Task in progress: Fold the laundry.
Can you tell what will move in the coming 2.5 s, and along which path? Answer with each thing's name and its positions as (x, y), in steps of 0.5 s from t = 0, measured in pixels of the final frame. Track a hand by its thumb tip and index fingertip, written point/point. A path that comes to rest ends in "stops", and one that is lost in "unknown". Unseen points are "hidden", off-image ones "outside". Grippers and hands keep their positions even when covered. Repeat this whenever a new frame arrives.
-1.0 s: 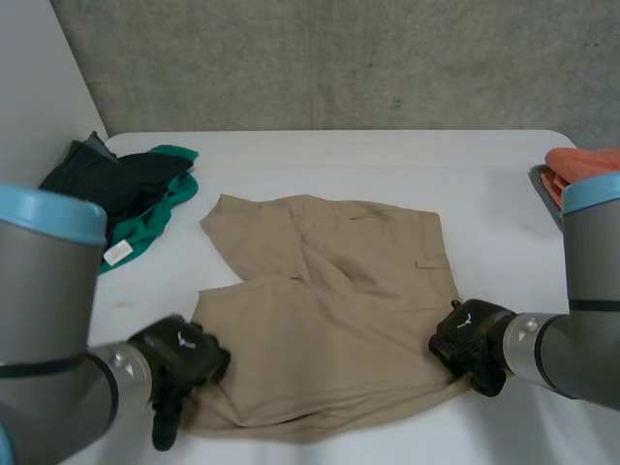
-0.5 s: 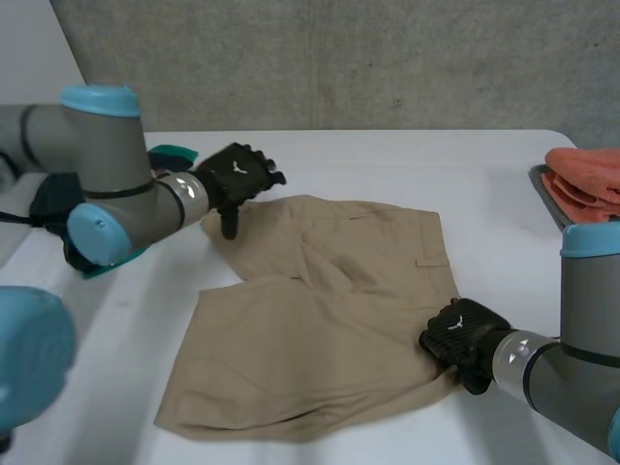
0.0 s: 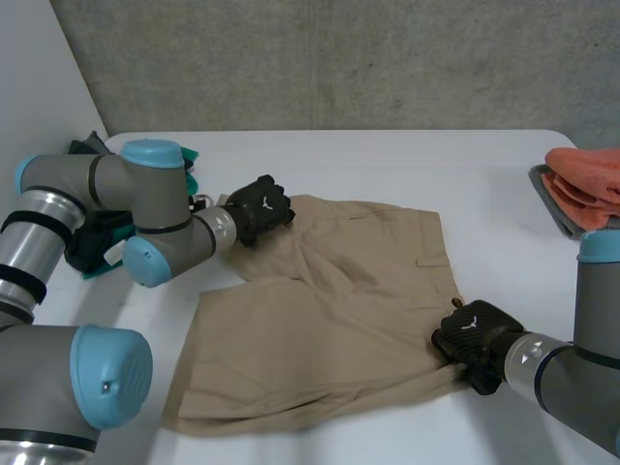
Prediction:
khaki shorts: (310, 318) (306, 321) (303, 324) (301, 324) (301, 309) (308, 297)
left robot hand: (250, 242)/(290, 219) (203, 260)/(232, 221) (180, 260)/(204, 210) (168, 275)/(196, 225) (180, 333)/(211, 265) (196, 389)/(228, 334)
right robot hand: (468, 377)/(439, 346) (464, 380)/(432, 349) (461, 382)/(427, 352) (457, 381)/(423, 349) (440, 326)/(421, 299) (457, 323)/(441, 296)

